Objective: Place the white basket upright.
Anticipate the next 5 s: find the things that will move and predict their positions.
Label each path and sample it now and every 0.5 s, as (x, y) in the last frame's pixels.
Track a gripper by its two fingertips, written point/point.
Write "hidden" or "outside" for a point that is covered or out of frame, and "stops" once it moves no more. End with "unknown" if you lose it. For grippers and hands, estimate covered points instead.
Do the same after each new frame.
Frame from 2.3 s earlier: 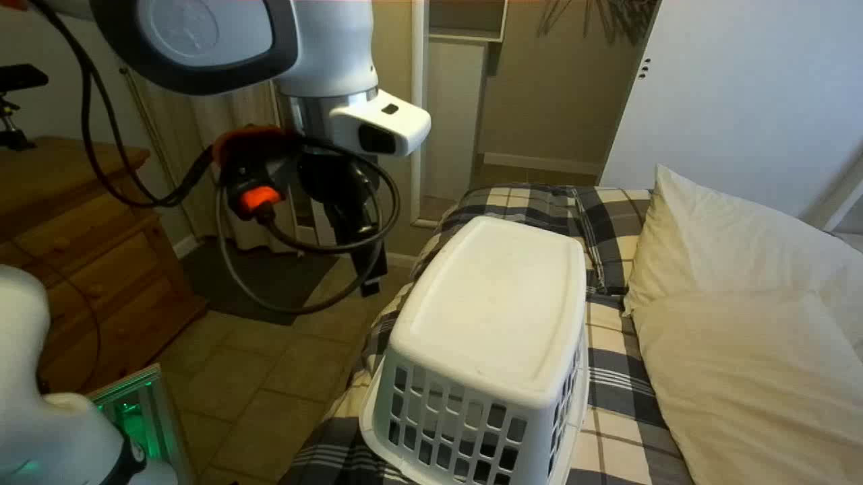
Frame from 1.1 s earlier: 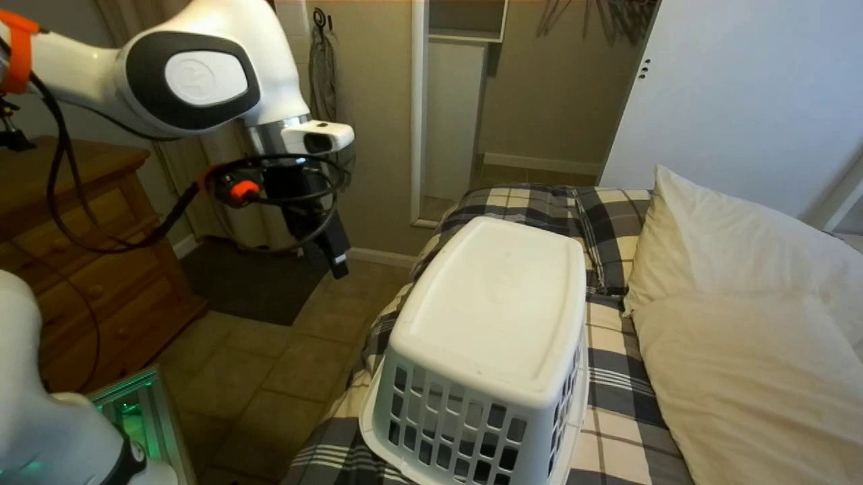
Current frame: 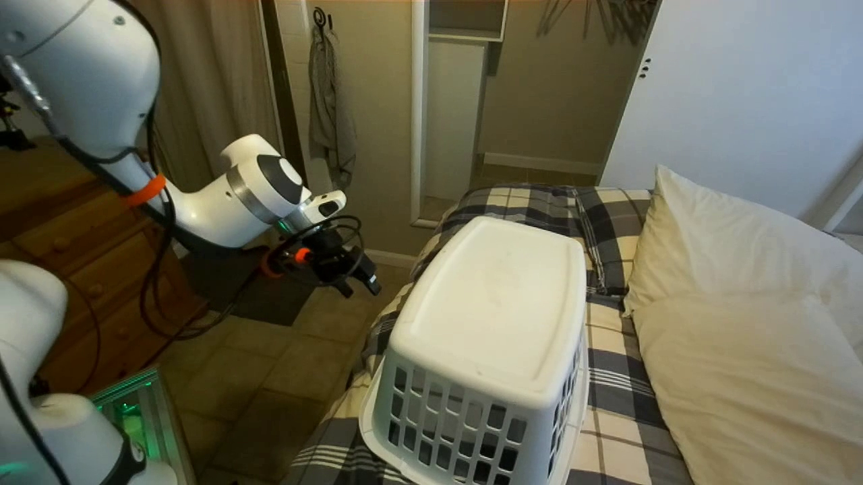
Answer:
white laundry basket: (485, 348) (485, 348) (485, 348) (485, 348) (485, 348) (487, 348) (492, 350) (499, 351) (511, 351) (526, 349) (536, 346)
gripper: (378, 291)/(352, 294) (391, 319)/(366, 322) (393, 322)/(368, 325) (393, 326)/(368, 331) (407, 335)/(383, 341) (412, 344)/(388, 350) (417, 347)/(401, 351) (419, 347)/(408, 350) (430, 342)/(409, 347) (444, 334)/(421, 341) (451, 323)/(428, 331)

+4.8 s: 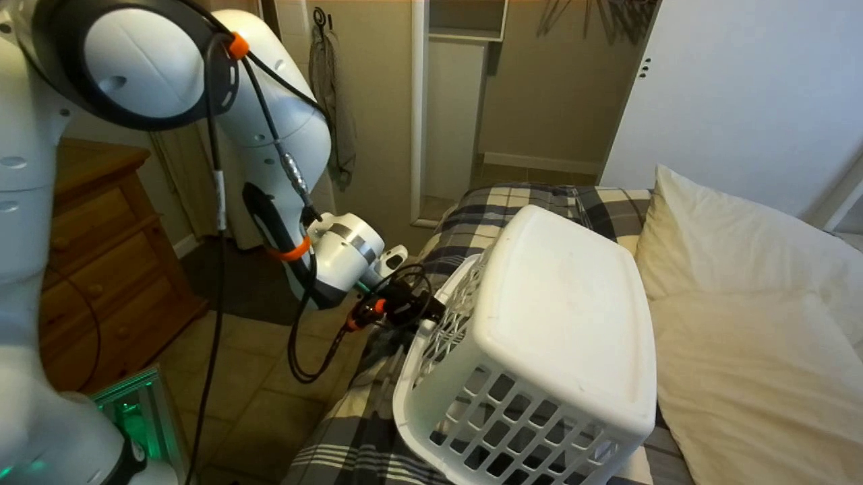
white laundry basket: (534, 348) (538, 345) (542, 342) (542, 338) (526, 333) (509, 331) (508, 335) (534, 350) (629, 384) (725, 416) (717, 418)
gripper: (450, 329)/(427, 337) (455, 313)/(432, 321) (459, 309)/(445, 312) (448, 293)/(436, 296) (446, 263)/(434, 266) (446, 236)/(433, 239) (453, 248)/(433, 250) (468, 250)/(437, 257) (474, 252)/(445, 266) (479, 250)/(450, 266) (480, 258)/(450, 272)

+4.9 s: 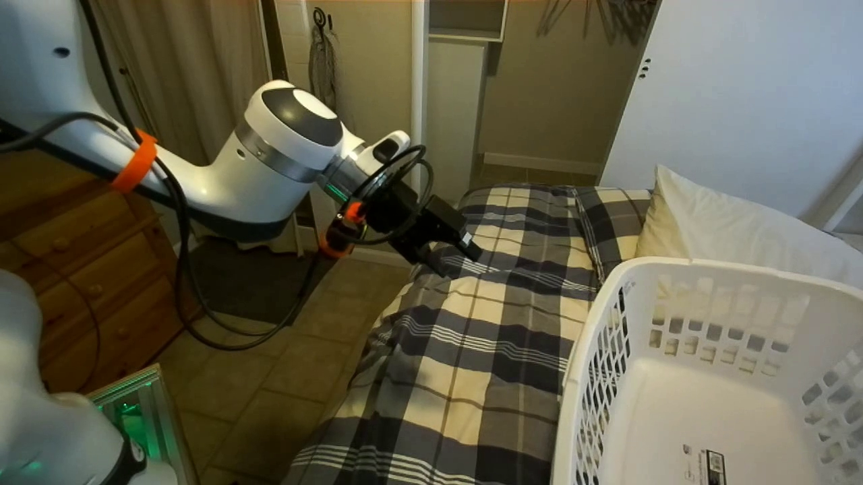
white laundry basket: (717, 418) (716, 419) (716, 419) (716, 419) (716, 419) (715, 418) (701, 412) (641, 387) (580, 366) (563, 360) (554, 360)
gripper: (479, 256)/(450, 271) (481, 259)/(451, 273) (542, 303)/(502, 308) (576, 362)/(528, 355) (586, 380)/(537, 368) (598, 404)/(555, 394) (570, 383)/(553, 380) (522, 342)/(519, 342) (471, 322)/(468, 322) (462, 312)/(448, 312) (475, 243)/(435, 249)

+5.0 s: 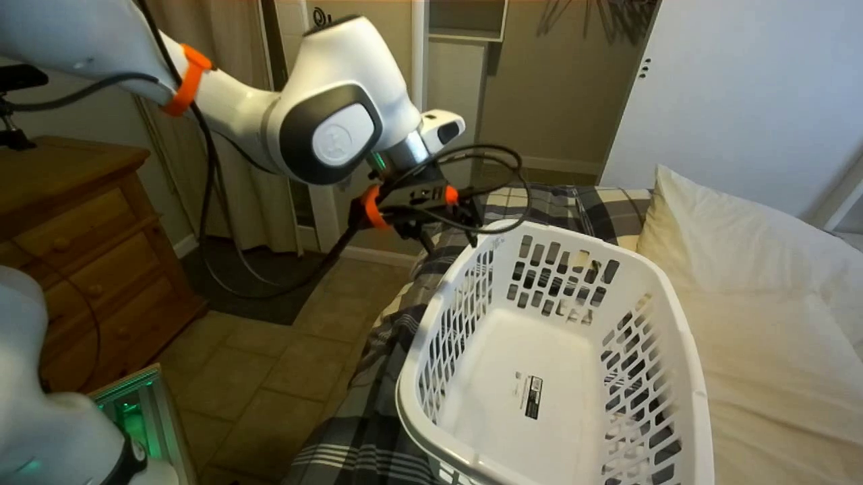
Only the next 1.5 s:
gripper: (475, 243)/(435, 249) (489, 166)/(440, 175) (478, 120)/(438, 123) (477, 114)/(440, 115)

